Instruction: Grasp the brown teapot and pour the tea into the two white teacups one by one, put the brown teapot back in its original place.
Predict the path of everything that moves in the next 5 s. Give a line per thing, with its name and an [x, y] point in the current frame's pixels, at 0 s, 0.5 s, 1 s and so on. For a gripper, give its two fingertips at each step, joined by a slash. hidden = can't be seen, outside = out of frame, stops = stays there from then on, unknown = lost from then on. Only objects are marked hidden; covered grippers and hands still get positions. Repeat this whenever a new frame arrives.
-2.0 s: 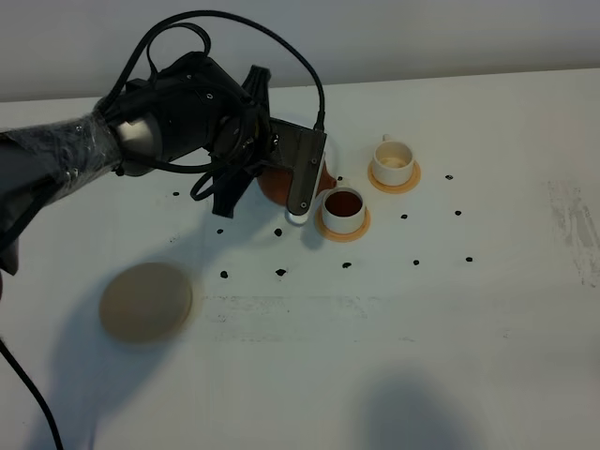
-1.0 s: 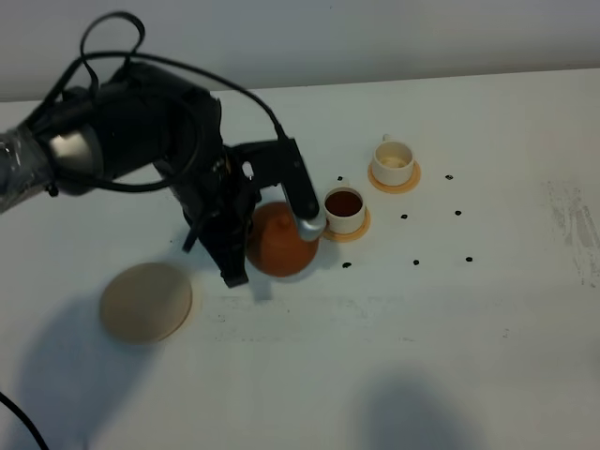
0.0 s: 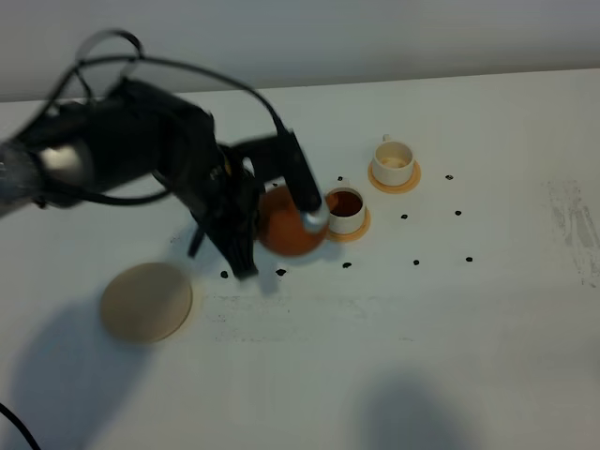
brown teapot: [291, 221] [300, 127] [321, 130] [338, 119] [346, 123] [348, 126] [352, 118] [351, 115] [353, 117] [357, 109] [359, 103]
black robot gripper: [254, 235]/[248, 225] [264, 137]/[259, 127] [288, 138]/[284, 128] [304, 124]/[302, 114] [311, 125]/[310, 114] [313, 125]/[312, 115] [316, 115]/[317, 105] [318, 107]/[320, 97] [322, 104]/[326, 94] [327, 96]/[331, 86] [330, 90]/[334, 80]

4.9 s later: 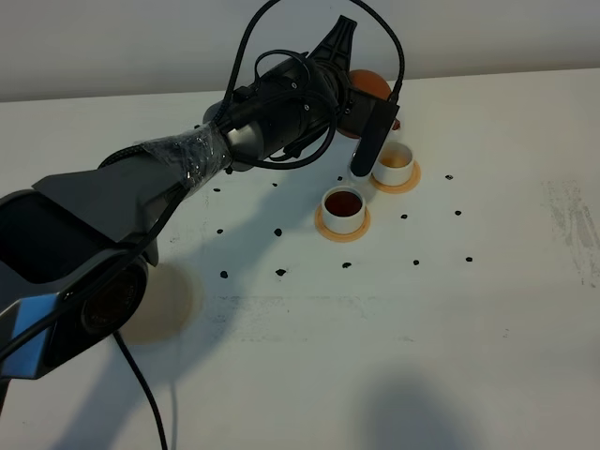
brown teapot: [359, 103] [359, 104] [361, 105] [361, 104] [360, 102] [358, 100] [355, 96] [356, 95] [356, 95] [357, 102] [349, 113]
black robot gripper: [329, 90]/[333, 81] [331, 89]/[336, 79] [334, 88]/[340, 79] [335, 86]/[341, 78] [334, 84]/[340, 76] [334, 82]/[340, 73] [334, 78]/[340, 69] [335, 77]/[341, 68] [335, 77]/[341, 68] [332, 84]/[338, 75] [321, 99]/[325, 90]

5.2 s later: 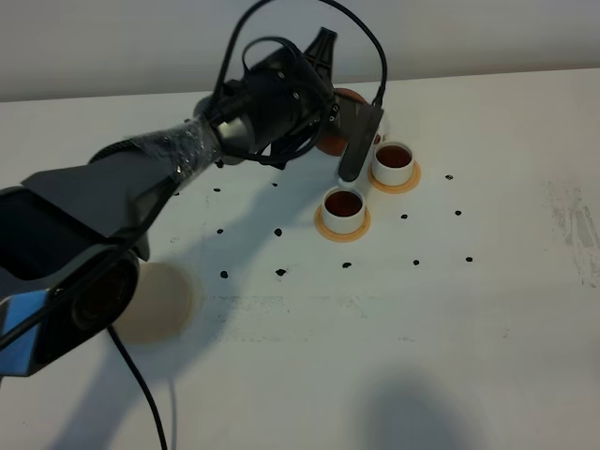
brown teapot: [341, 121] [314, 135] [319, 140] [321, 145] [326, 150] [326, 149] [308, 106] [258, 146] [191, 210] [124, 274] [123, 286]
black robot gripper: [310, 111]/[313, 100] [280, 138]/[279, 128] [286, 151]/[282, 142] [292, 163]/[285, 154] [300, 173]/[292, 166] [303, 173]/[294, 167] [279, 132]/[269, 126] [230, 175]/[220, 168] [166, 248]/[155, 243] [101, 322]/[89, 318] [101, 333]/[88, 330]

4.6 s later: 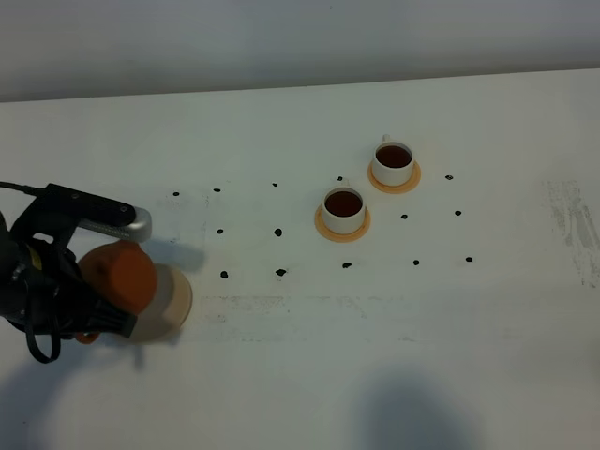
brown teapot: [116, 282] [124, 287] [132, 291] [138, 295] stops
black robot gripper: [94, 331]/[82, 327] [101, 333]/[89, 330] [109, 336]/[96, 333] [109, 334]/[92, 331] [79, 314]/[42, 310] outside outside outside outside outside outside

